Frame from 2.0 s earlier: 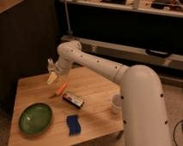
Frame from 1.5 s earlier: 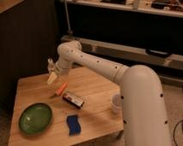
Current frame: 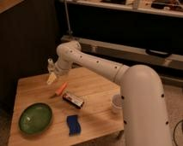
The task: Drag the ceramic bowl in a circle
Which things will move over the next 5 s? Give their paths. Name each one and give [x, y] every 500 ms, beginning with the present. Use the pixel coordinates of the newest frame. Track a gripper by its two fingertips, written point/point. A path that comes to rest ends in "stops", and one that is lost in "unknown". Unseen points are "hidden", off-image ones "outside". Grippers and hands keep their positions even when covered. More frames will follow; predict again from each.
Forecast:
green ceramic bowl: [35, 119] [35, 119] [35, 119] [35, 119] [35, 119] [35, 119] [29, 124] [30, 122] [37, 119] [47, 114] [52, 116]
robot's right gripper: [63, 78]/[48, 87] [57, 85]/[40, 96] [54, 94]/[37, 105] [51, 102]/[34, 114] [50, 106]/[32, 119] [49, 109]/[35, 119] [44, 112]/[40, 115] [42, 113]/[41, 113] [45, 100]/[44, 101] [54, 99]/[53, 100] [67, 105]/[66, 106]

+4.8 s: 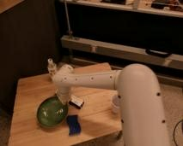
green ceramic bowl: [52, 112] [50, 123] [36, 131] [27, 128] [32, 116] [42, 111] [50, 119] [43, 127] [32, 130] [33, 128] [43, 121]
robot's right gripper: [65, 104]/[64, 104] [64, 111]/[63, 112] [46, 118]/[45, 120] [34, 115]/[33, 116] [40, 103]/[39, 104] [54, 100]/[53, 101] [64, 108]/[63, 109] [57, 120]/[56, 121] [41, 120]/[40, 122] [37, 112]/[36, 113] [50, 102]/[49, 103]

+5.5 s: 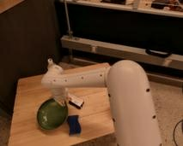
green ceramic bowl: [52, 114] [45, 130] [36, 142] [24, 139] [30, 124] [44, 110] [50, 115] [46, 131] [31, 144] [23, 139] [30, 123]
robot's right gripper: [64, 104]/[63, 105] [65, 114]/[64, 115] [47, 128]/[46, 129] [28, 124]/[27, 126] [38, 110]/[37, 112] [56, 100]/[55, 101] [64, 103]/[63, 103] [58, 118]/[57, 119] [41, 132]/[40, 133] [27, 127]/[26, 128] [35, 109]/[34, 110]

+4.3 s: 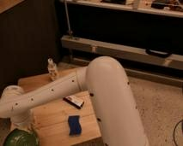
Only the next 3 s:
green ceramic bowl: [20, 144] [27, 129] [35, 113] [47, 115] [44, 127] [34, 129] [26, 122]
robot's right gripper: [30, 131]/[29, 133] [30, 115]/[30, 116] [45, 102]/[44, 103] [62, 104]/[61, 105] [59, 115]/[58, 116] [39, 119]/[38, 120] [29, 111]/[28, 112]

